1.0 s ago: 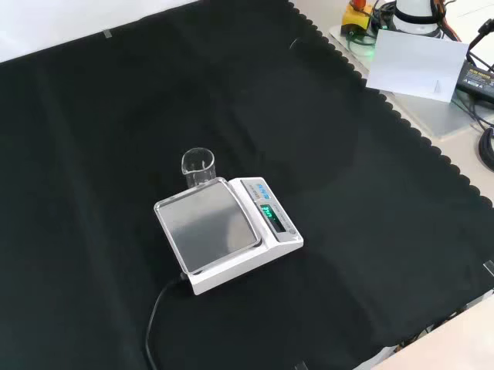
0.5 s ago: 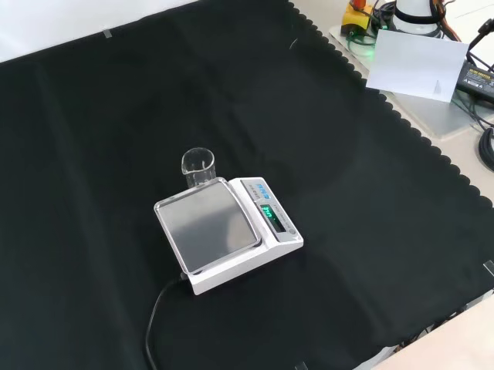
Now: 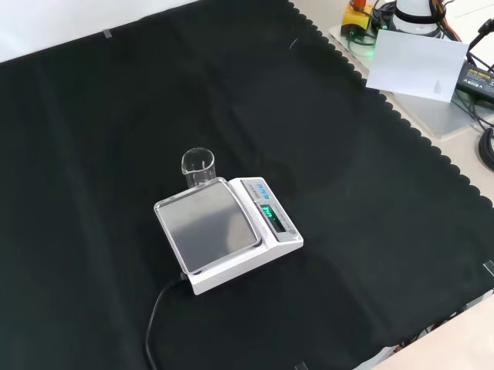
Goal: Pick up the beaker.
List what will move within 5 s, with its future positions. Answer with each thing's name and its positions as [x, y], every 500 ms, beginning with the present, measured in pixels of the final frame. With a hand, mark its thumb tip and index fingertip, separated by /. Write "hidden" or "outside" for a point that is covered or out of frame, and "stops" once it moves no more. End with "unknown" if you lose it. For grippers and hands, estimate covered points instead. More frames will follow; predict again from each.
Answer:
white robot hand: outside outside outside outside [228, 94]/[155, 86] [227, 127]/[157, 125] [233, 142]/[160, 144] [235, 156]/[162, 162] [232, 165]/[162, 173] [232, 167]/[164, 178] [232, 167]/[165, 177]

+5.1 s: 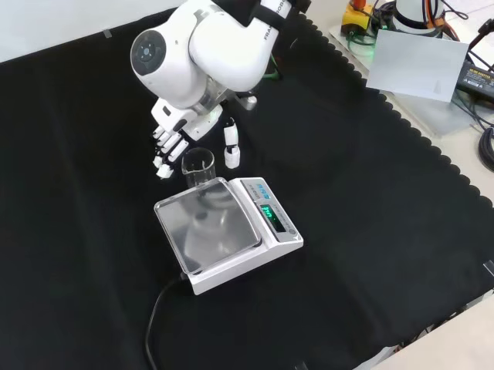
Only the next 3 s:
clear glass beaker: [200, 171] [200, 171] [200, 171] [200, 171] [203, 170] [203, 168] [199, 158]
white robot hand: [232, 167]/[165, 177] [231, 173]/[167, 184] [225, 179]/[171, 191] [220, 177]/[182, 190] [218, 176]/[191, 183] [218, 173]/[191, 181] [214, 163]/[186, 170]

